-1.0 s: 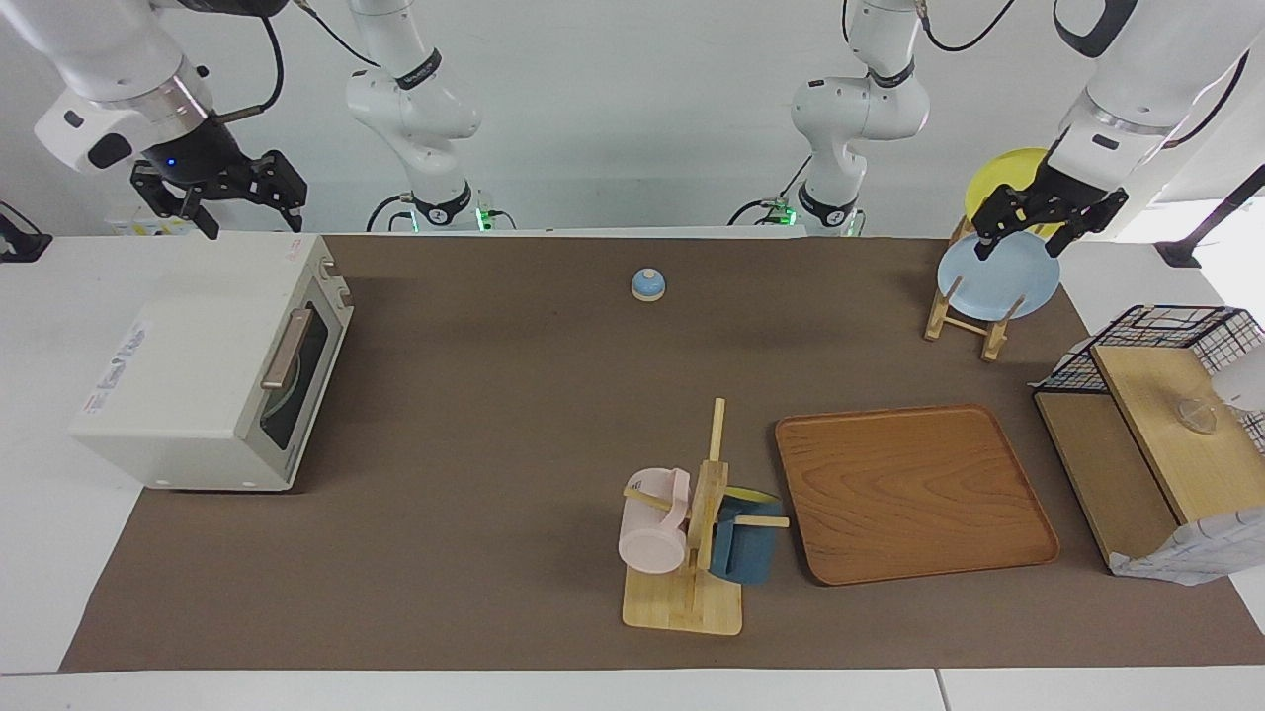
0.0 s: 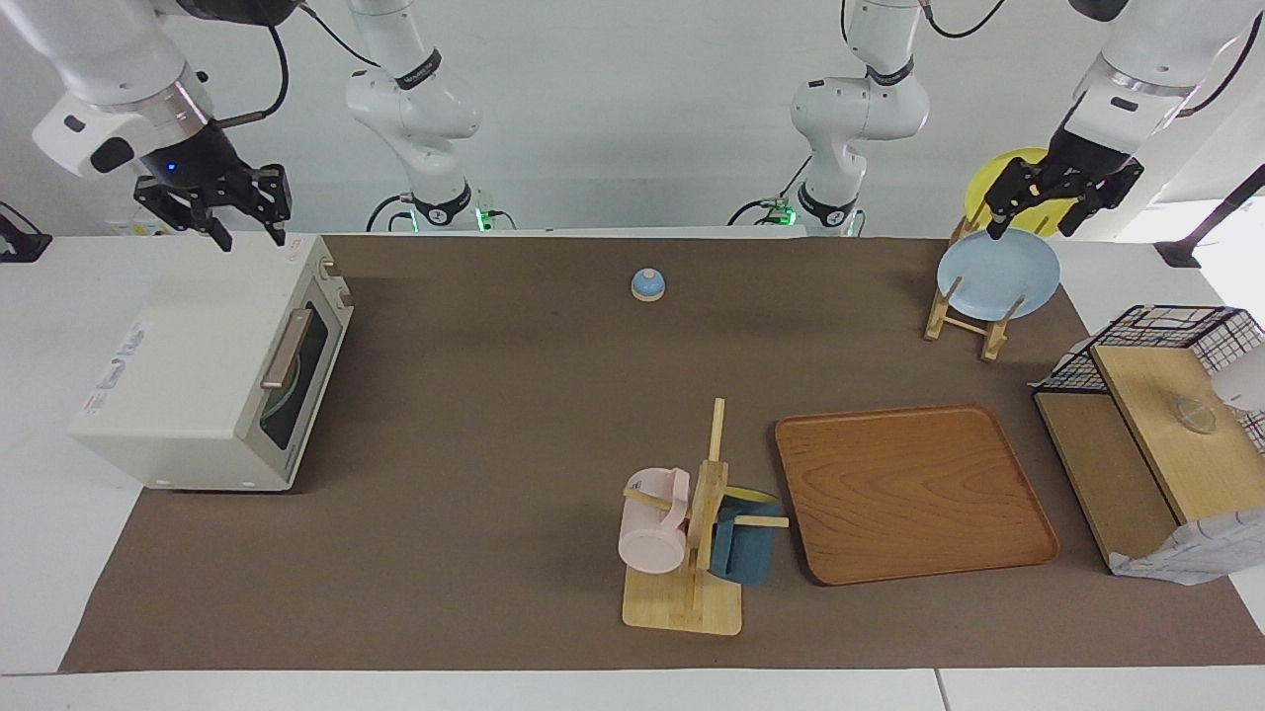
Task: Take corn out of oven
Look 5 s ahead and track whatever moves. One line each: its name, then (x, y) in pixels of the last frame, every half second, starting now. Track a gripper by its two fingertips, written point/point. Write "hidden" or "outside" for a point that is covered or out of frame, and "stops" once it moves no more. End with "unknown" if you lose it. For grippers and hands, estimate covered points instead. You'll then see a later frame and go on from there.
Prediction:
toaster oven door: (294, 377) (294, 377) (294, 377) (294, 377) (308, 384) (339, 398) (362, 405) stops
light green plate: hidden hidden hidden hidden hidden (270, 390) (277, 393) (287, 395) (295, 397) (307, 398) (388, 394)
yellow corn cob: hidden hidden hidden hidden hidden (276, 384) (294, 381) (294, 388) (295, 393) (305, 397) (370, 390)
robot's right gripper: (227, 244)/(281, 239) (276, 319)/(277, 319) (288, 337)/(289, 337) (280, 345)/(281, 345) (313, 355)/(313, 355) (398, 408)/(398, 408) (414, 435)/(416, 435) (344, 397)/(381, 395) (327, 397)/(362, 397) (352, 398)/(364, 398) (434, 367)/(436, 367)

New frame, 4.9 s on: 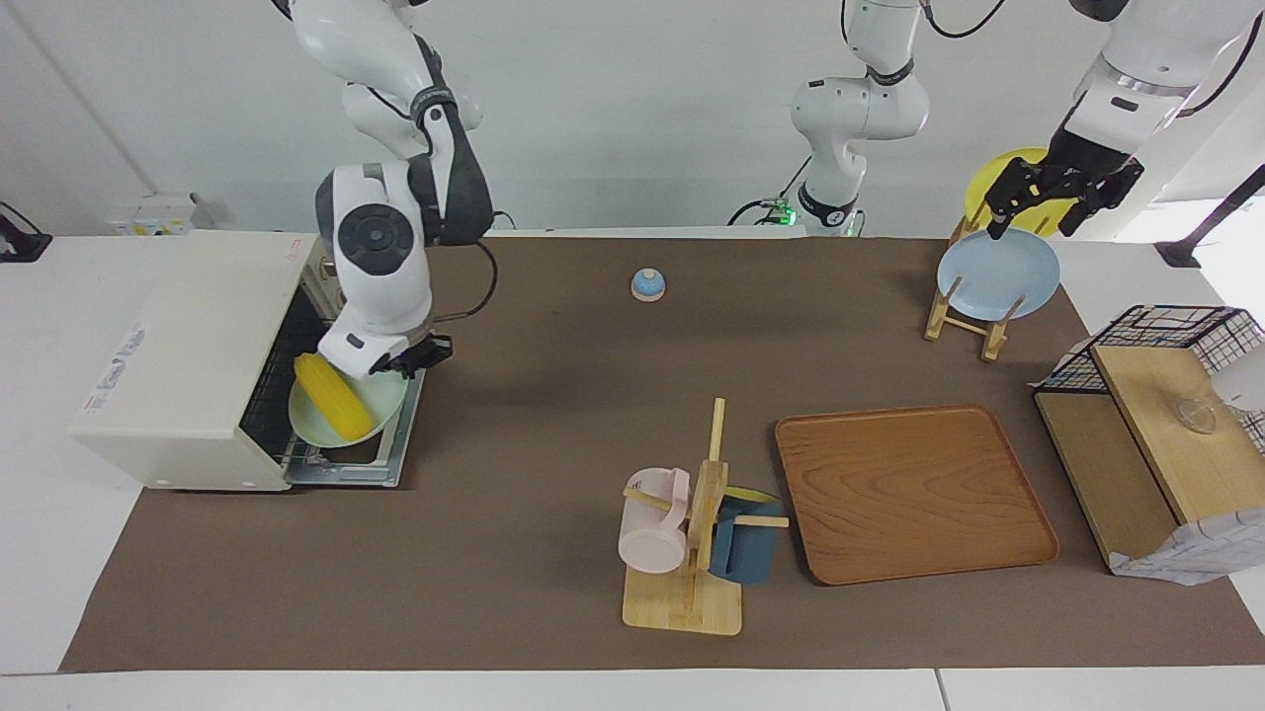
toaster oven door: (362, 405) (362, 405) (362, 405) (362, 405) (362, 405) (362, 405) (362, 405) (360, 403) (328, 390) (303, 380) (294, 377)
light green plate: (348, 401) (539, 368) (678, 354) (695, 366) stops
yellow corn cob: (332, 395) (516, 368) (651, 357) (691, 364) (696, 365) (696, 365) (698, 367) (796, 407) (862, 456) (892, 484) (891, 486)
robot's left gripper: (999, 233)/(1064, 230) (996, 232)/(1061, 228) (988, 234)/(1051, 231) (979, 247)/(1041, 244) (862, 322)/(910, 305) (699, 377)/(737, 352) (680, 380)/(702, 365) (770, 412)/(798, 402) (870, 478)/(902, 476) (881, 453)/(940, 448) (980, 237)/(1046, 234)
robot's right gripper: (404, 375)/(406, 374) (611, 337)/(612, 338) (732, 347)/(733, 347) (732, 362)/(759, 364) (544, 374)/(577, 377) (465, 404)/(466, 404) (435, 409)/(436, 409) (419, 409)/(419, 409) (391, 389)/(392, 389) (295, 354)/(303, 353) (274, 331)/(325, 325)

